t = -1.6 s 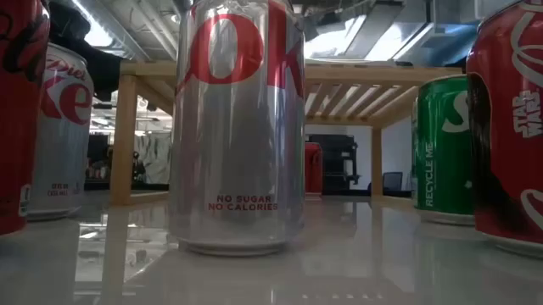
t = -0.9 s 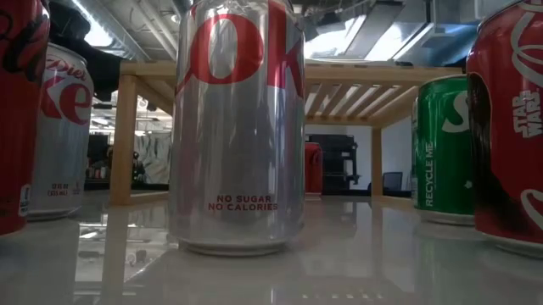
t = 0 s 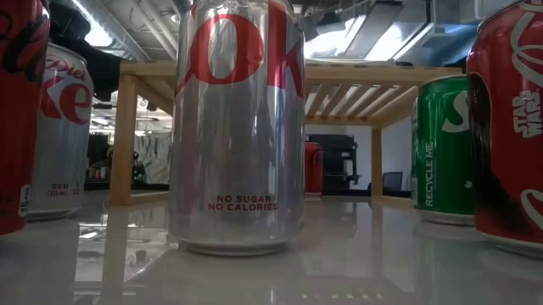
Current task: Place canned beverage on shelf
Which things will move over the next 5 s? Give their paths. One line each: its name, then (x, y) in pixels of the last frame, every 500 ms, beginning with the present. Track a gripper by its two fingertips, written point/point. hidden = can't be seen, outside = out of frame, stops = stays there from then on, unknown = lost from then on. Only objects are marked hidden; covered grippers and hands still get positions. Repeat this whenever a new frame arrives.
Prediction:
right gripper: outside outside outside (447, 38)/(484, 45) (450, 40)/(488, 40) (453, 42)/(492, 34) (424, 19)/(462, 0) outside (433, 30)/(484, 17) (445, 85)/(492, 72) (454, 106)/(499, 93)

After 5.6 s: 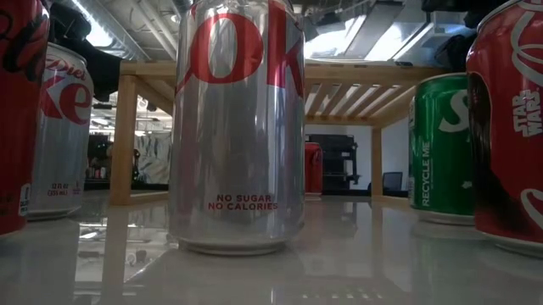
green Sprite can: (451, 149) (447, 149) (443, 148) (442, 148) (442, 148) (442, 148) (441, 148) (439, 148) (438, 147) (435, 147) (431, 147)
right gripper: (443, 114)/(495, 102) (439, 114)/(493, 102) (436, 114)/(491, 103) (434, 114)/(490, 103) (434, 114)/(490, 103) (434, 114)/(490, 103) (430, 113)/(487, 103) (424, 112)/(482, 103) (417, 110)/(477, 103) (413, 110)/(467, 106) (408, 110)/(457, 109)

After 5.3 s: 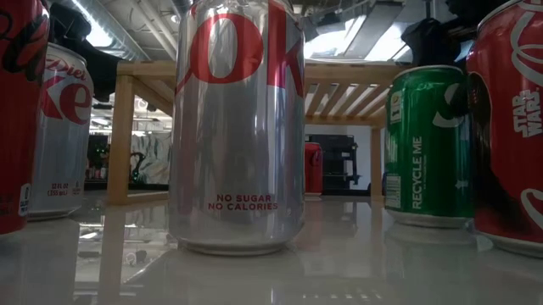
green Sprite can: (429, 147) (429, 147) (461, 119) (439, 76) (416, 34) (390, 0) (354, 34) (355, 61) (350, 64) stops
right gripper: (406, 110)/(451, 110) (404, 110)/(450, 110) (426, 85)/(480, 80) (408, 54)/(459, 51) (390, 24)/(437, 23) (367, 0)/(411, 0) (342, 9)/(358, 12) (358, 48)/(349, 44) (355, 49)/(344, 45) (355, 55)/(343, 52) (355, 56)/(343, 53)

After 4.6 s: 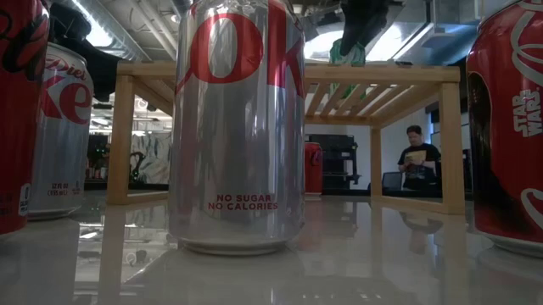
left gripper: (103, 100)/(119, 86) (103, 100)/(119, 86) (103, 100)/(119, 86) (103, 100)/(119, 86) (105, 90)/(134, 63) (119, 66)/(158, 39) (143, 37)/(182, 24) (154, 29)/(193, 24) (156, 36)/(195, 32) (159, 42)/(197, 41) (157, 44)/(197, 44)
right gripper: (355, 56)/(343, 53) (355, 56)/(343, 53) (357, 49)/(342, 46) (360, 42)/(341, 39) (367, 21)/(350, 16) (384, 15)/(377, 7) (407, 27)/(412, 15) (417, 36)/(425, 22) (420, 43)/(423, 29) (423, 51)/(421, 35) (422, 50)/(419, 34)

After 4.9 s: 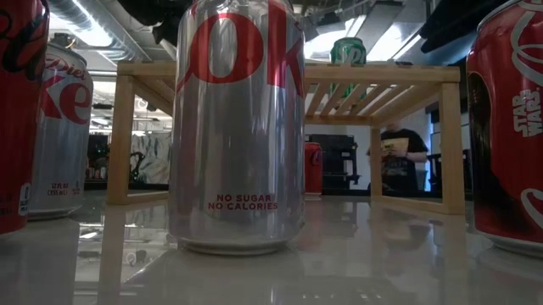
left gripper: (158, 43)/(197, 42) (153, 47)/(195, 53) (158, 64)/(199, 68) (180, 86)/(213, 86) (185, 94)/(217, 94) (185, 96)/(217, 96) (186, 98)/(218, 98) (188, 103)/(220, 103) (190, 110)/(222, 110) (192, 117)/(225, 117) (194, 124)/(226, 124)
right gripper: (423, 51)/(420, 35) (418, 48)/(417, 30) (417, 48)/(416, 30) (417, 48)/(416, 30) (417, 48)/(416, 30) (417, 48)/(415, 28) (416, 46)/(414, 24) stops

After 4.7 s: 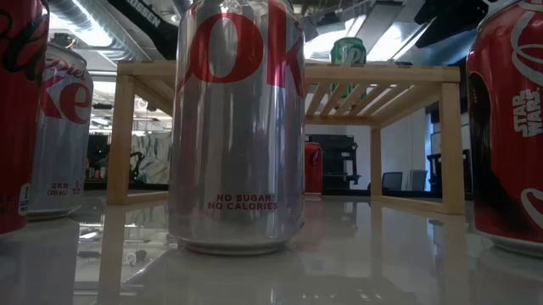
left gripper: (193, 120)/(226, 120) (195, 127)/(227, 127) (195, 134)/(227, 134) (195, 139)/(227, 139) (194, 144)/(227, 144) (193, 148)/(224, 148) (191, 151)/(222, 151) (189, 153)/(218, 153) (184, 154)/(212, 155) (177, 155)/(205, 157) (172, 150)/(198, 156)

